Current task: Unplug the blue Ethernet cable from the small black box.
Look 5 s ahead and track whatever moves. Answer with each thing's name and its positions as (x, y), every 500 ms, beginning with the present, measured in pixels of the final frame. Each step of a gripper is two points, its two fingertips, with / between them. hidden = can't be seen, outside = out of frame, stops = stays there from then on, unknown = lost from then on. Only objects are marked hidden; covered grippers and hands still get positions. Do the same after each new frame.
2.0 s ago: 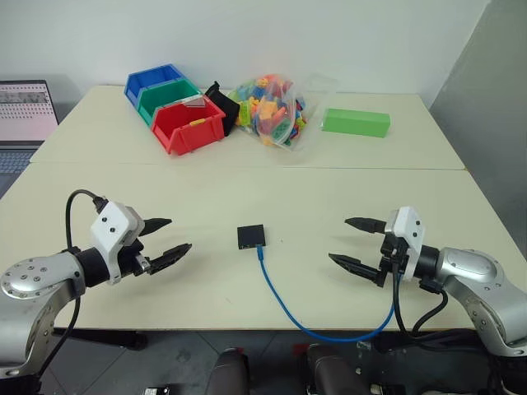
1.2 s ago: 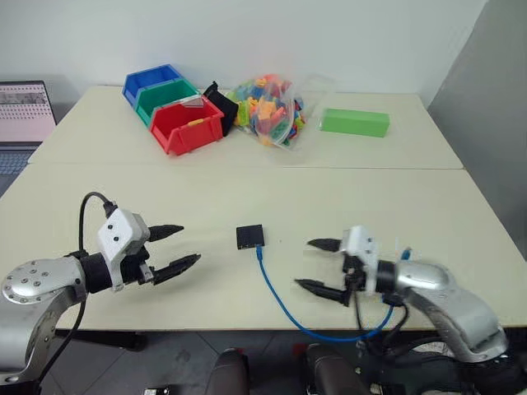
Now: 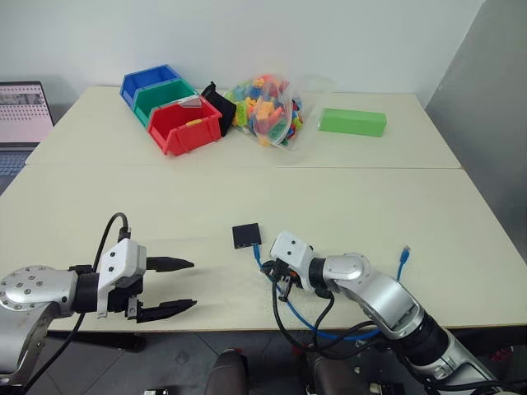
small black box: (247, 235) (247, 235) (244, 236) (254, 229) (264, 223) (270, 217) (269, 218) (268, 218) (269, 216) (257, 216) (245, 216)
blue Ethernet cable: (332, 297) (333, 296) (330, 297) (343, 287) (356, 277) (372, 263) (373, 263) (374, 262) (376, 262) (371, 255) (366, 248)
left gripper: (194, 265)/(197, 302) (196, 260)/(199, 296) (198, 258)/(201, 294) (199, 256)/(202, 291) (200, 254)/(204, 288) (201, 249)/(206, 283) (203, 237)/(211, 268) (206, 225)/(215, 253) (207, 215)/(219, 237) (220, 215)/(228, 230) (232, 215)/(236, 223)
right gripper: (267, 263)/(260, 269) (301, 230)/(296, 236) (275, 253)/(265, 271) (284, 241)/(277, 253) (293, 229)/(289, 236) (299, 219)/(296, 222) (294, 218)/(291, 222) (290, 217)/(286, 222) (288, 213)/(285, 219) (276, 208)/(274, 215) (263, 203)/(264, 211)

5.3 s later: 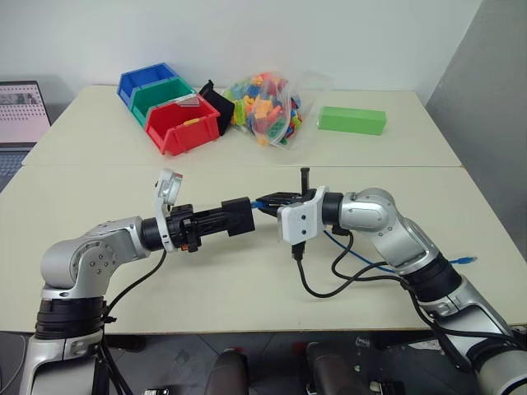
small black box: (238, 216) (237, 224) (240, 233) (242, 237) (241, 238) (240, 240) (241, 240) (242, 240) (243, 241) stops
blue Ethernet cable: (362, 244) (362, 248) (365, 252) (367, 255) (367, 256) (367, 257) (367, 258) (367, 258) (367, 259) (369, 260) (367, 264)
left gripper: (239, 216)/(241, 219) (237, 222)/(239, 226) (240, 231)/(241, 236) (242, 236)/(244, 241) (242, 237)/(244, 242) (241, 239)/(243, 244) (242, 239)/(244, 244) (244, 239)/(246, 244) (245, 240)/(248, 245) stops
right gripper: (256, 200)/(258, 208) (265, 201)/(265, 234) (271, 213)/(265, 240) (266, 217)/(260, 241) (263, 224)/(258, 239) (263, 229)/(259, 240) stops

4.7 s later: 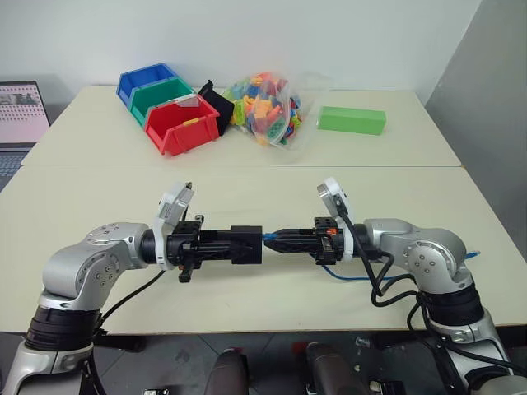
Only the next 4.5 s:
small black box: (246, 244) (244, 243) (230, 251) (215, 263) (214, 249) (212, 233) (198, 202) (159, 192) (156, 197) (156, 197)
blue Ethernet cable: (370, 261) (365, 266) (357, 276) (354, 279) (368, 263) (386, 242) (398, 230) (402, 231) stops
left gripper: (249, 244)/(251, 249) (245, 241)/(248, 246) (233, 250)/(235, 255) (218, 262)/(221, 267) (217, 248)/(219, 252) (215, 231)/(218, 236) (200, 200)/(205, 204) (156, 188)/(166, 192) (143, 203)/(171, 207) (128, 202)/(152, 218)
right gripper: (266, 235)/(263, 243) (263, 228)/(260, 239) (272, 247)/(269, 268) (280, 276)/(280, 304) (296, 253)/(295, 269) (318, 218)/(314, 228) (320, 182)/(310, 200) (267, 181)/(260, 202) (267, 181)/(259, 202) (324, 191)/(315, 211)

